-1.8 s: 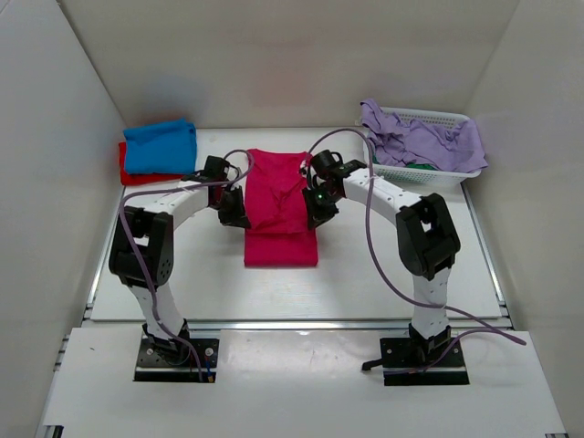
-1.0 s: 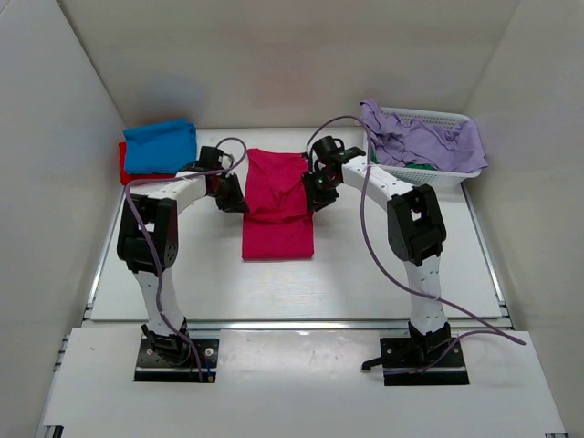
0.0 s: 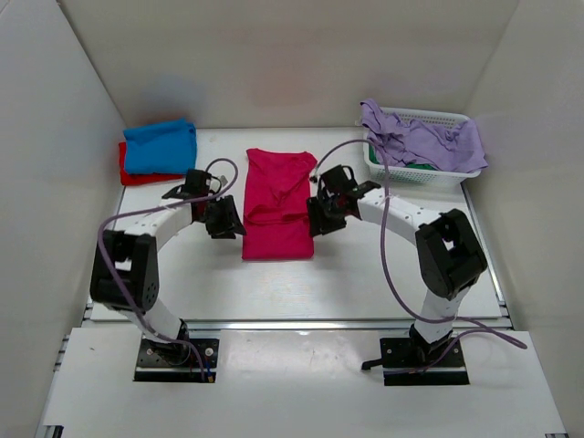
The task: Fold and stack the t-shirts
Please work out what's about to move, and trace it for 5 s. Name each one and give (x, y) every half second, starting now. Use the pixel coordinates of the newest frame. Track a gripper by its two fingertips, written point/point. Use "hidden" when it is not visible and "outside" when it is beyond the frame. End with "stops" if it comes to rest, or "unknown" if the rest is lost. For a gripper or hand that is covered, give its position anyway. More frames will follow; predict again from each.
magenta t-shirt: (278, 204) (278, 204) (278, 204) (279, 209) (281, 223) (284, 233) (287, 232) (287, 229) (287, 226) (288, 220) (287, 215)
robot's left gripper: (235, 237)/(247, 232) (236, 258)/(249, 254) (238, 257)/(251, 253) (252, 252)/(252, 252) (246, 250)/(246, 250) (245, 260)/(245, 260) (250, 242)/(250, 242) (253, 216)/(253, 216) (257, 206)/(257, 206) (258, 201)/(259, 201) (250, 196)/(257, 192)
robot's right gripper: (312, 235)/(321, 233) (308, 254)/(317, 253) (304, 252)/(314, 251) (307, 254)/(307, 254) (311, 261)/(311, 261) (315, 274)/(315, 274) (323, 254)/(323, 254) (322, 223)/(322, 223) (322, 208)/(322, 208) (321, 200)/(321, 200) (317, 191)/(320, 190)

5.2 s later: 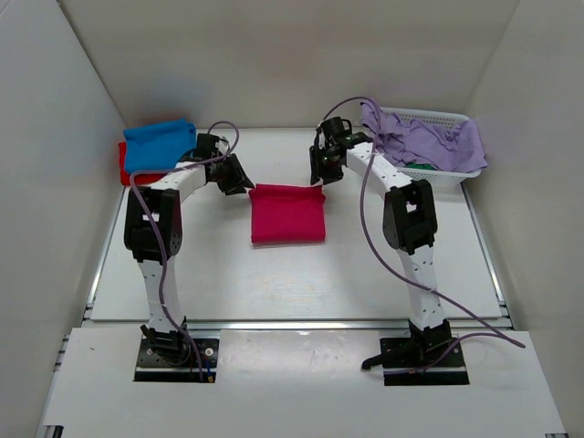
magenta t-shirt: (287, 214) (287, 214) (287, 214) (287, 214) (279, 212) (252, 179) (211, 155) (177, 141) (165, 141) (162, 142) (160, 142)
robot's left gripper: (245, 192)/(254, 187) (250, 192)/(260, 188) (240, 218)/(258, 214) (250, 214)/(267, 214) (254, 214)/(254, 214) (237, 151)/(238, 151) (199, 136)/(200, 136) (163, 120)/(164, 120) (135, 128)/(136, 128) (127, 144)/(131, 142) (123, 136)/(139, 127)
robot's right gripper: (314, 184)/(322, 183) (320, 179)/(328, 178) (319, 207)/(325, 206) (329, 197)/(336, 196) (345, 194)/(352, 194) (346, 192)/(352, 192) (345, 187)/(350, 187) (339, 183)/(345, 183) (329, 185)/(335, 185) (325, 185)/(331, 185) (317, 185)/(343, 184)

